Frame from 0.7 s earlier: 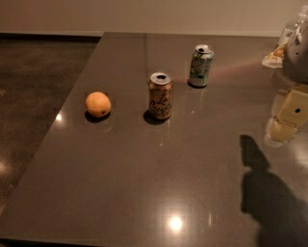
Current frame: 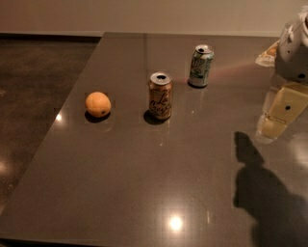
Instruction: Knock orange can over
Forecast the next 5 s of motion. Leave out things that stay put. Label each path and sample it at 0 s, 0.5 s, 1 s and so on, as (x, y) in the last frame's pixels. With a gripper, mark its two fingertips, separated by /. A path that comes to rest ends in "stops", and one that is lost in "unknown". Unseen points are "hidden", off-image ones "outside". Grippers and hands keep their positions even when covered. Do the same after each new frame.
orange LaCroix can: (161, 96) (161, 96) (161, 96) (161, 96) (161, 96) (161, 96) (164, 95) (170, 92) (180, 96) (191, 104) (190, 111)
robot gripper: (262, 140)/(257, 61) (229, 130)/(232, 63) (195, 121)/(206, 65) (169, 113)/(185, 68) (159, 109)/(174, 70) (150, 104)/(163, 73) (151, 100)/(162, 76) (158, 95)/(165, 78) (169, 99)/(174, 83) (180, 108)/(183, 91) (180, 117)/(182, 99)

